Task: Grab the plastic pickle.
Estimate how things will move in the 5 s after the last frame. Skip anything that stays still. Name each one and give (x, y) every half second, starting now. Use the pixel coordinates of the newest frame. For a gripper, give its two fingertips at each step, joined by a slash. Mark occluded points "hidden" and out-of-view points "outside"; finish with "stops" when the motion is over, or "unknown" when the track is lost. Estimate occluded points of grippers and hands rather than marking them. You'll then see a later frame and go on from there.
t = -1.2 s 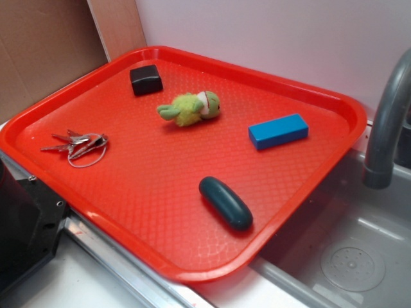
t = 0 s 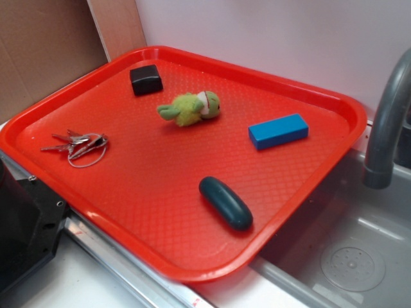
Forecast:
dark green plastic pickle: (225, 203) (225, 203) (225, 203) (225, 203) (225, 203) (225, 203) (219, 216) (238, 203) (239, 203) (234, 205) (144, 127)
robot's right gripper: outside (170, 29)/(182, 56) (153, 49)/(149, 86) (154, 55)/(145, 97) (224, 96)/(201, 132) (239, 147)/(211, 187) (218, 187)/(193, 226) (246, 187)/(223, 225) (241, 198)/(221, 231) (233, 201)/(218, 228) (189, 138)/(186, 168)

